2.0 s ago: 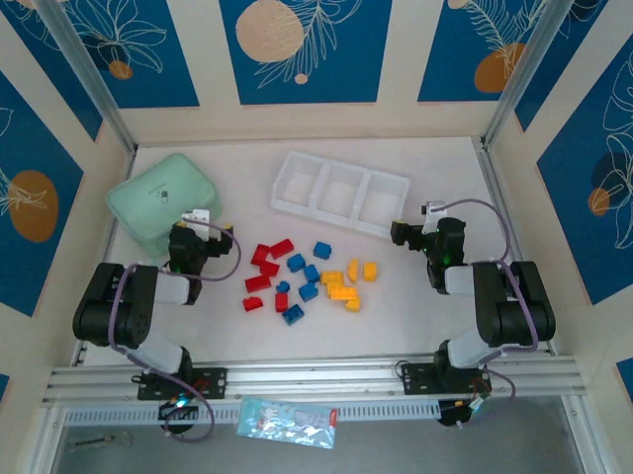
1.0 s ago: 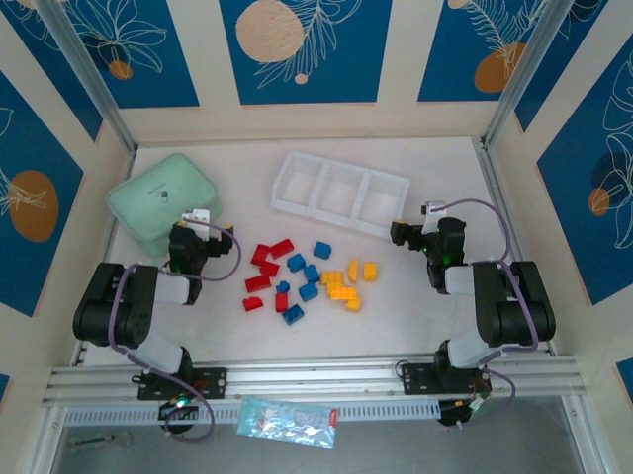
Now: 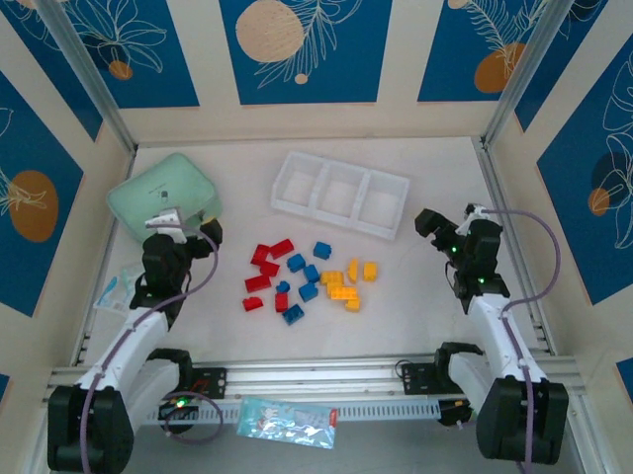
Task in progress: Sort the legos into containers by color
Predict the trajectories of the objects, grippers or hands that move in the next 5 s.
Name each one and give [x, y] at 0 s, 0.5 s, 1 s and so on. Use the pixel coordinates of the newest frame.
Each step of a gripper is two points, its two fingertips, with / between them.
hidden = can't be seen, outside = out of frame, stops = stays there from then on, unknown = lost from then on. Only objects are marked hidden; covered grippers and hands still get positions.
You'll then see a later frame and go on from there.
long yellow lego brick: [343, 293] [343, 293] [343, 293] [343, 293] [343, 293] [343, 293] [344, 291] [343, 280] hidden hidden [303, 193]
robot's left gripper: [177, 226]/[210, 219] [205, 247]/[231, 235] [251, 263]/[279, 260] [253, 268]/[282, 264] [247, 271]/[278, 266] [245, 273]/[276, 268] [244, 274]/[276, 268] [240, 259]/[273, 254] [221, 245]/[253, 234] [224, 239]/[255, 227] [226, 238]/[257, 227]
robot's right gripper: [425, 214]/[451, 229] [384, 232]/[415, 242] [352, 278]/[386, 276] [337, 299]/[372, 295] [331, 293]/[365, 289] [332, 294]/[361, 290] [337, 293]/[359, 289] [329, 259]/[351, 255] [305, 210]/[327, 205] [291, 178]/[311, 172] [291, 177]/[317, 167]

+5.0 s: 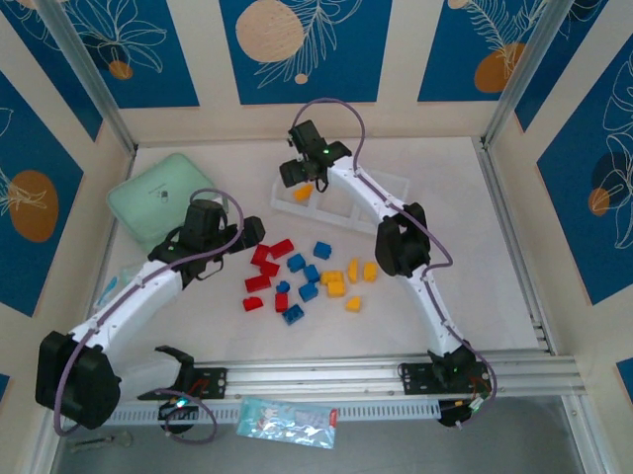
curved yellow lego brick: [353, 270] [353, 270] [353, 270] [353, 270] [353, 269] [349, 263] hidden hidden [289, 193] stops
robot's left gripper: [226, 238]/[257, 227] [242, 245]/[271, 237] [263, 267]/[293, 264] [265, 267]/[295, 264] [265, 269]/[295, 265] [258, 263]/[289, 260] [235, 249]/[267, 243] [232, 245]/[263, 237] [236, 243]/[267, 235] [252, 247]/[282, 243] [274, 266]/[303, 265]
robot's right gripper: [291, 176]/[317, 167] [319, 200]/[348, 195] [344, 270]/[367, 268] [343, 271]/[361, 270] [349, 271]/[358, 270] [333, 246]/[341, 244] [304, 197]/[311, 196] [294, 174]/[302, 173] [297, 179]/[311, 177] [331, 203]/[351, 202] [362, 255]/[387, 256]

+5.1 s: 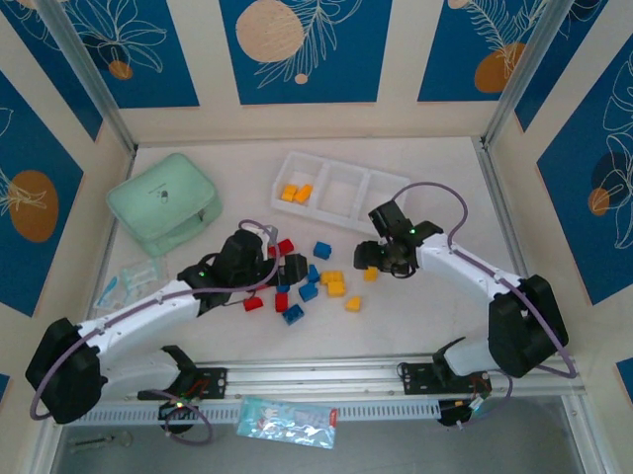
small yellow lego brick: [370, 271] [370, 271] [370, 271] hidden hidden hidden [308, 180] stops
robot's left gripper: [276, 267]/[305, 265] [278, 266]/[308, 264] [276, 265]/[305, 262] [267, 264]/[298, 263] [248, 248]/[280, 245] [237, 243]/[268, 236] [241, 238]/[271, 232] [264, 257]/[296, 254] [300, 283]/[334, 285] [325, 290]/[351, 294] [325, 288]/[351, 292]
robot's right gripper: [364, 262]/[390, 264] [363, 274]/[384, 276] [366, 273]/[378, 272] [353, 254]/[363, 253] [318, 208]/[327, 207] [308, 173]/[318, 172] [307, 178]/[325, 175] [344, 218]/[368, 218] [378, 269]/[405, 278] [379, 274]/[408, 289] [384, 270]/[412, 287]

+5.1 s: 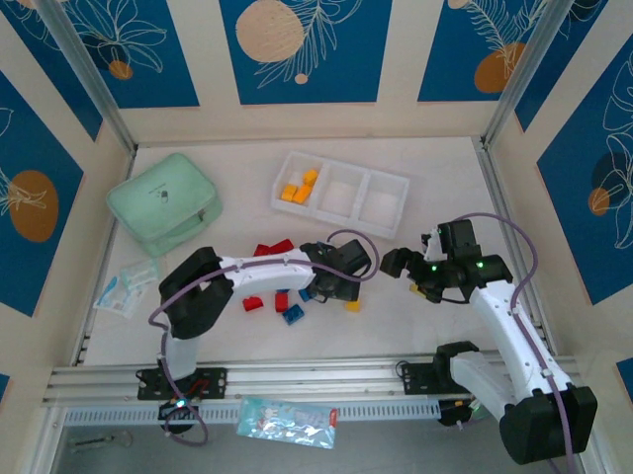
robot's left gripper: [324, 287]/[350, 292] [329, 286]/[347, 290] [329, 282]/[344, 284] [298, 219]/[312, 220] [295, 176]/[308, 177] [296, 173]/[317, 175] [298, 198]/[319, 204] [318, 247]/[335, 262] [328, 261]/[344, 277] [330, 266]/[345, 282] [328, 270]/[340, 284]
robot's right gripper: [384, 269]/[412, 286] [383, 268]/[411, 285] [381, 268]/[408, 284] [365, 254]/[392, 265] [359, 242]/[386, 252] [360, 242]/[387, 252] [364, 252]/[392, 263] [371, 275]/[396, 289] [376, 275]/[400, 291] stops

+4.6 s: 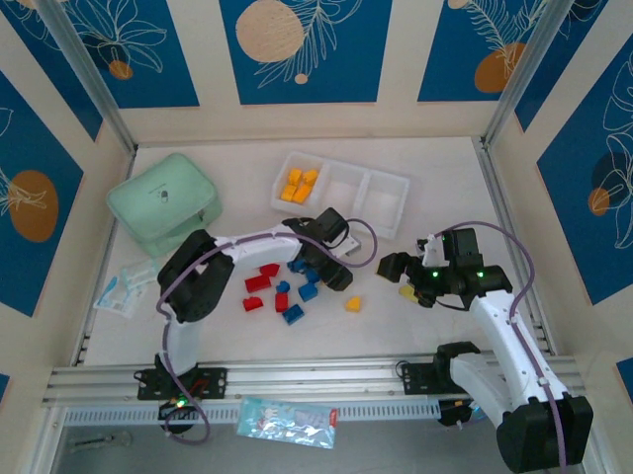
wide yellow lego brick: [332, 277] hidden hidden hidden hidden [306, 184] stops
robot's left gripper: [329, 268]/[344, 284] [327, 271]/[338, 283] [327, 272]/[333, 279] [322, 239]/[330, 245] [295, 185]/[304, 186] [292, 171]/[309, 172] [293, 190]/[313, 190] [315, 263]/[337, 265] [332, 295]/[358, 299] [341, 300]/[362, 306] [344, 304]/[356, 308]
robot's right gripper: [378, 272]/[401, 290] [379, 272]/[401, 289] [380, 271]/[403, 289] [378, 257]/[401, 273] [356, 238]/[383, 249] [357, 235]/[384, 246] [359, 240]/[387, 252] [365, 273]/[395, 284] [373, 291]/[403, 305] [377, 292]/[408, 308] [377, 293]/[408, 309]

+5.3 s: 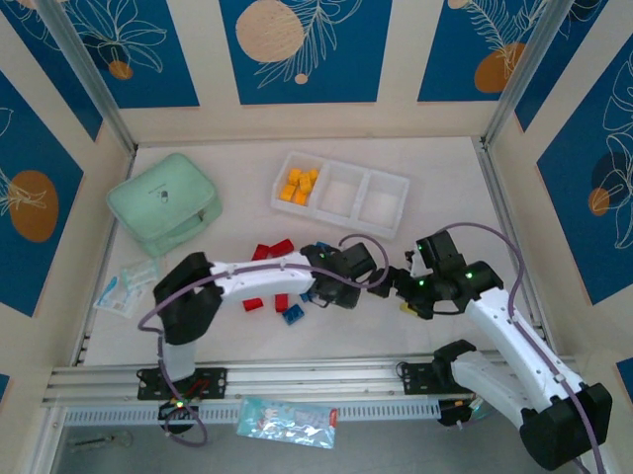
robot's left gripper: [337, 293]/[349, 297] [303, 228]/[315, 230] [298, 189]/[308, 188] [291, 181]/[308, 179] [282, 182]/[303, 179] [276, 242]/[302, 240] [267, 268]/[299, 266] [260, 267]/[293, 263] [259, 267]/[292, 263] [258, 267]/[292, 263] [267, 245]/[300, 242]
robot's right gripper: [372, 291]/[402, 306] [351, 259]/[380, 268] [349, 243]/[379, 251] [356, 243]/[385, 252] [357, 252]/[387, 258] [339, 263]/[372, 261] [328, 263]/[356, 256] [322, 258]/[345, 251] [321, 250]/[333, 245] [323, 244]/[331, 240] [333, 196]/[341, 195]

